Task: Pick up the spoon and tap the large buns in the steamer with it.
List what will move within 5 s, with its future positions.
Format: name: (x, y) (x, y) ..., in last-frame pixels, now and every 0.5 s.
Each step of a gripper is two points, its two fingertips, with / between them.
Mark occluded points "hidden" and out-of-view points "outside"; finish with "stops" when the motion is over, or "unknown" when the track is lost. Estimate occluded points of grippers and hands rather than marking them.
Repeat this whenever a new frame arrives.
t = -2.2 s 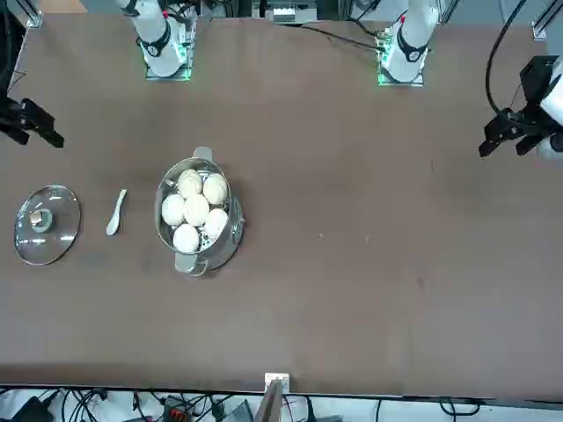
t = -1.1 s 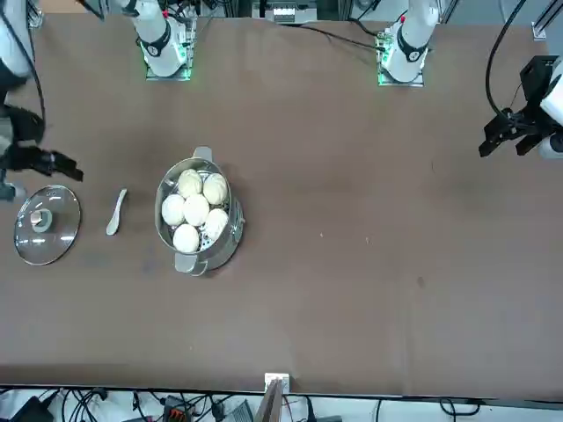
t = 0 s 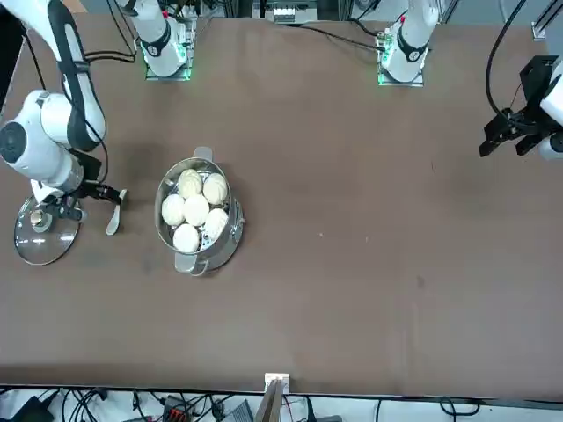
left gripper: (121, 203)/(96, 198) (124, 206)/(100, 200) (127, 208)/(105, 203) (129, 210)/(107, 205) (129, 211)/(108, 206) (129, 211)/(109, 206) (129, 211)/(110, 206) (127, 211)/(112, 207) (125, 210)/(115, 207) (124, 209)/(117, 207) (120, 208)/(112, 207)

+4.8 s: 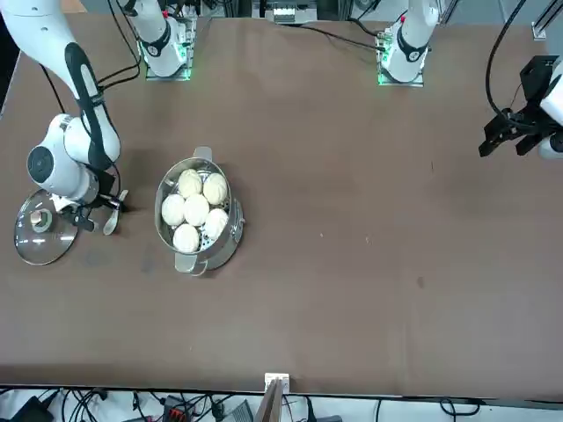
white spoon: (115, 214) (106, 211) (121, 200) (146, 190) (180, 181) (189, 189) (193, 193) (194, 196) stops
left gripper: (124, 209)/(117, 207) (115, 207)/(107, 206) (131, 195)/(123, 193) (156, 183)/(148, 181) (190, 171)/(182, 171) (197, 181)/(189, 180) (200, 184)/(192, 183) (202, 186)/(194, 185) stops

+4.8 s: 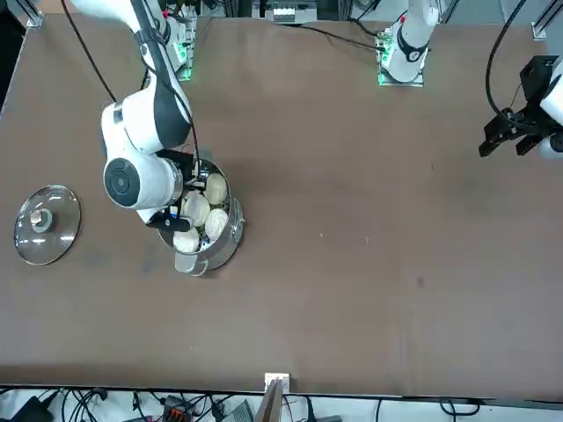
white spoon: (194, 200) (192, 198) (190, 196) (191, 197) (189, 198) (172, 196) (140, 197) (108, 199) (121, 209) (128, 213) (134, 214)
left gripper: (204, 188)/(196, 187) (202, 187)/(194, 186) (200, 186)/(192, 185) (200, 187)/(192, 186) (199, 189)/(191, 189) (180, 189)/(173, 188) (149, 190)/(141, 189) (118, 192)/(110, 191) (130, 203)/(122, 202) (137, 208)/(129, 207) (141, 210)/(134, 209)

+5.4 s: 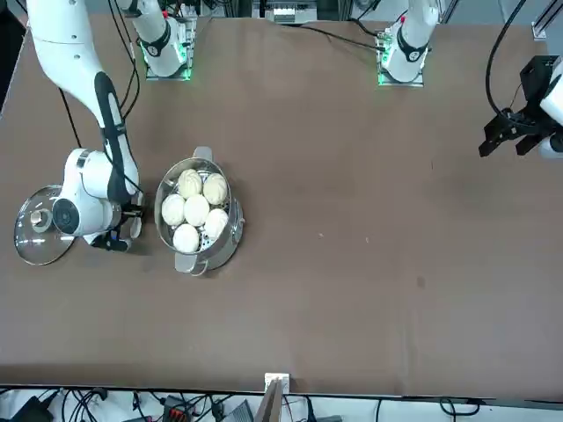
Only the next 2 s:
left gripper: (145, 212)/(138, 211) (148, 215)/(130, 213) (127, 215)/(101, 212) (93, 198)/(60, 196) (67, 168)/(28, 165)

